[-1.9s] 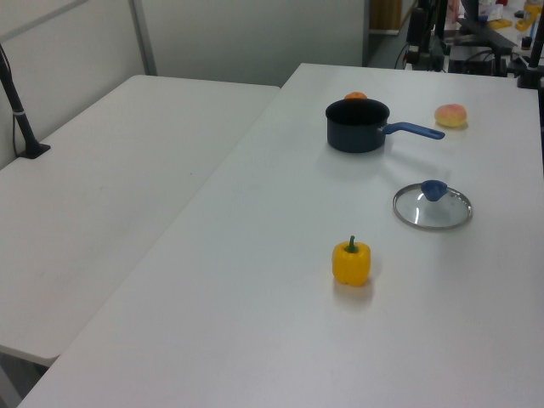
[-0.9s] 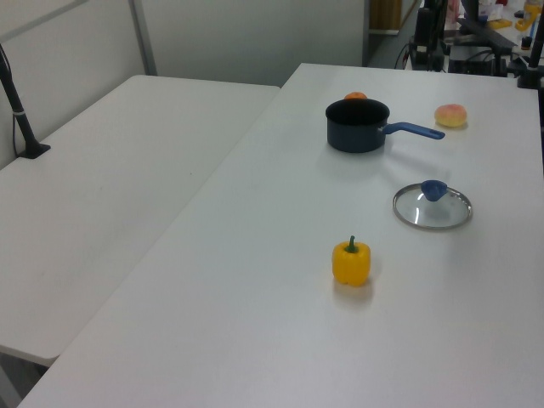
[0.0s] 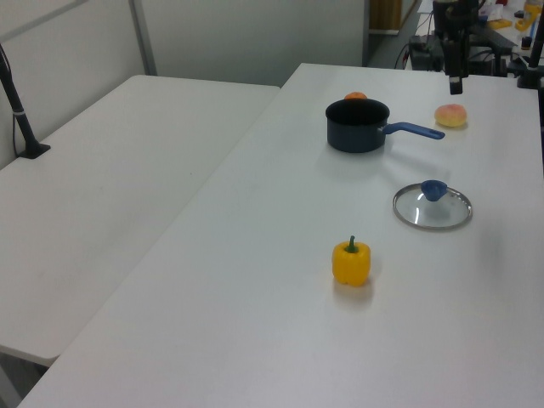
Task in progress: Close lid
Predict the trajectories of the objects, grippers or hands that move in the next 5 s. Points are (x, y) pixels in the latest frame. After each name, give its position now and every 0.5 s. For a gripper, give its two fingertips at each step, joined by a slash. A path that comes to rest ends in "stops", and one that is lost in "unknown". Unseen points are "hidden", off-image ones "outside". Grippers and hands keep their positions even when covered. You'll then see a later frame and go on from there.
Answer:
gripper: (462, 79)/(456, 94) (473, 91)/(474, 107) (459, 122)/(460, 140) (451, 144)/(448, 166) (445, 159)/(442, 182) (435, 171)/(429, 194) (432, 182)/(429, 205) (432, 187)/(429, 205) (431, 188)/(429, 205) (431, 186)/(428, 203) (430, 182)/(428, 202)

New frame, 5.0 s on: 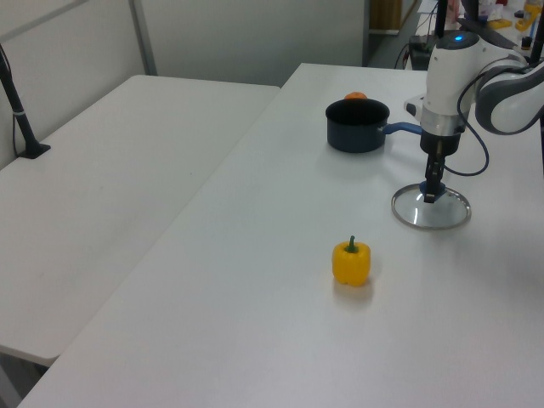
glass lid with blue knob: (431, 205) (431, 202) (431, 202) (431, 201) (432, 200) (436, 198) (430, 184) (415, 156) (393, 121) (381, 103) (376, 105)
gripper: (430, 182)/(428, 202) (430, 179)/(428, 200) (431, 173)/(428, 193) (431, 173)/(429, 194) (432, 177)/(431, 195) (436, 176)/(435, 194) (432, 166)/(431, 185) (418, 133)/(415, 151) (398, 95)/(392, 111) (384, 80)/(375, 94) (382, 85)/(372, 98)

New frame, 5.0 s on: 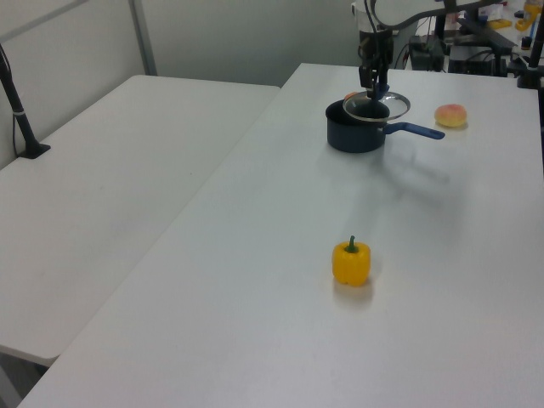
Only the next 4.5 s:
glass lid with blue knob: (377, 105) (373, 108) (367, 107) (360, 103) (358, 103) (358, 107) stops
gripper: (382, 85)/(372, 97) (378, 89)/(368, 101) (375, 89)/(365, 101) (365, 83)/(355, 96) (364, 86)/(354, 98) (364, 89)/(354, 101) (366, 83)/(352, 101) (398, 55)/(379, 71) (437, 35)/(418, 48) (434, 38)/(424, 52)

